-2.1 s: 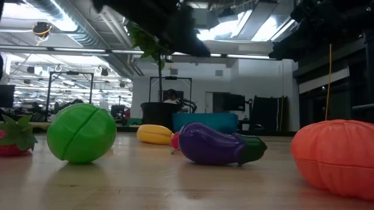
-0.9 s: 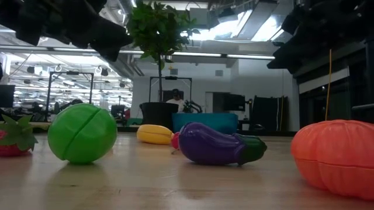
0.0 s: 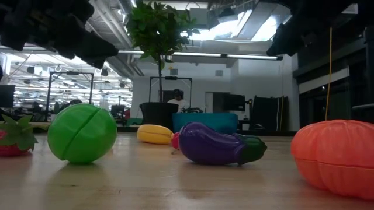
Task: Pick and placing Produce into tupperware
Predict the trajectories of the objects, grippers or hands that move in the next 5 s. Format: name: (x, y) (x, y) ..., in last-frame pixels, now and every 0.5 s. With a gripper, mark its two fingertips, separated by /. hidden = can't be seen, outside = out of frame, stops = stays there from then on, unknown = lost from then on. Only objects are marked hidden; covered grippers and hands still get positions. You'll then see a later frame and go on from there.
robot's left gripper: (117, 52)/(113, 49) (113, 46)/(110, 44) (111, 49)/(110, 48) (110, 48)/(110, 47) (111, 50)/(108, 47) (112, 50)/(107, 47) (111, 53)/(107, 50) (110, 52)/(108, 51) (109, 52)/(109, 52) (110, 52)/(108, 51) (106, 50)/(102, 47)
robot's right gripper: (280, 40)/(269, 54) (282, 25)/(270, 47) (238, 7)/(231, 38) outside/(214, 20) outside/(255, 38) (331, 5)/(299, 51) (359, 82)/(321, 94) outside/(328, 87) outside/(313, 88) outside/(302, 87) outside/(314, 133)

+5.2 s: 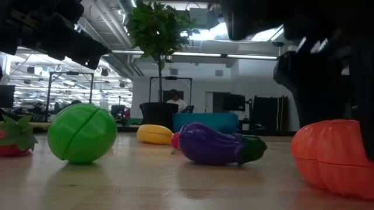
orange toy pumpkin: (342, 159) (339, 157) (335, 156) (334, 156) (317, 100) (280, 34) (266, 30) (257, 42) (254, 47) (255, 46) (252, 50)
robot's right gripper: outside/(318, 150) outside/(317, 172) (372, 188)/(323, 175) (356, 185)/(317, 174) (324, 108)/(299, 122) (272, 36)/(268, 50) (259, 19)/(266, 31) (240, 40)/(253, 54) (237, 29)/(243, 50) (241, 30)/(240, 49) (244, 44)/(243, 58)

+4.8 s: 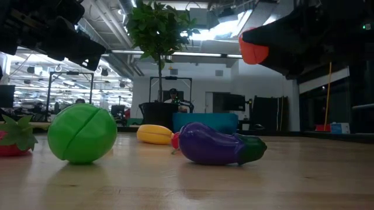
orange toy pumpkin: (255, 46) (245, 57) (228, 76) (224, 82) (210, 89) (205, 93) (215, 92) (218, 91) (218, 94) (214, 100) (207, 101)
robot's left gripper: (104, 50)/(104, 50) (105, 51)/(103, 49) (108, 53)/(104, 50) (113, 64)/(108, 61) (112, 63)/(108, 61) (108, 71)/(106, 70) stops
robot's right gripper: (243, 37)/(242, 53) (230, 53)/(233, 62) (217, 75)/(225, 79) (214, 80)/(223, 83) (200, 84)/(208, 87) (195, 93)/(202, 93) (211, 98)/(215, 99) (213, 95)/(216, 96) (210, 93)/(213, 95) (209, 104)/(212, 106) (202, 101)/(205, 103)

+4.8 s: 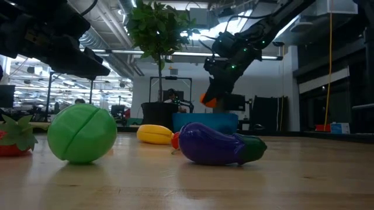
orange toy pumpkin: (209, 99) (205, 104) (202, 102) (199, 103) (196, 108) (196, 111) (197, 111) hidden hidden hidden hidden
robot's left gripper: (108, 72)/(104, 70) (107, 72)/(105, 71) (106, 71)/(106, 71) (107, 72)/(105, 71) (109, 72)/(106, 70) (110, 72)/(105, 69) (110, 72)/(105, 70) (109, 71)/(106, 70) (111, 63)/(111, 62) (112, 61)/(111, 61) (114, 60)/(111, 58)
robot's right gripper: (203, 102)/(206, 104) (198, 106)/(202, 108) (195, 104)/(199, 106) (194, 105)/(198, 108) (190, 112)/(194, 115) (192, 114)/(195, 117) (191, 114)/(195, 116) (192, 110)/(196, 113) (194, 91)/(197, 95) (213, 71)/(214, 76) (223, 51)/(220, 58)

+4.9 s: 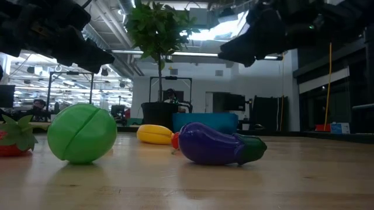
robot's left gripper: (113, 60)/(111, 58) (113, 60)/(111, 58) (112, 59)/(112, 59) (113, 61)/(111, 60) (113, 61)/(110, 59) (112, 66)/(108, 63) (108, 73)/(105, 72) (104, 80)/(103, 80) (102, 84)/(101, 83) stops
robot's right gripper: (221, 49)/(218, 56) (229, 45)/(222, 54) (245, 45)/(232, 57) (242, 41)/(230, 54) (259, 22)/(245, 40) (260, 10)/(244, 34) (258, 22)/(242, 46) (238, 60)/(225, 77) (219, 89)/(213, 103) (215, 83)/(211, 99) (219, 70)/(215, 93)

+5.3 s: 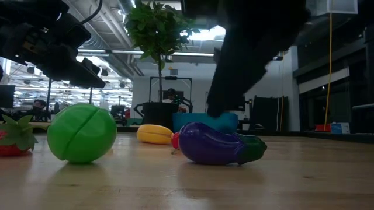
purple toy eggplant: (220, 145) (220, 145) (219, 145) (218, 145) (214, 144) (209, 125) (220, 96) (242, 68) (264, 40) (273, 27) (278, 27)
robot's left gripper: (104, 86)/(98, 83) (104, 86)/(98, 83) (102, 87)/(98, 85) (101, 91)/(94, 89) (100, 91)/(95, 89) (99, 91)/(96, 89) (99, 91)/(95, 90) (100, 92)/(94, 89) (101, 90)/(95, 88) (101, 88)/(98, 86) (104, 83)/(100, 81)
robot's right gripper: (216, 101)/(214, 113) (227, 127)/(223, 130) (221, 140)/(219, 140) (211, 163)/(210, 156) (209, 161)/(208, 158) (211, 156)/(210, 154) (201, 85)/(202, 90) (235, 33)/(234, 37) (259, 49)/(257, 53) (261, 27)/(257, 33) (269, 23)/(263, 29)

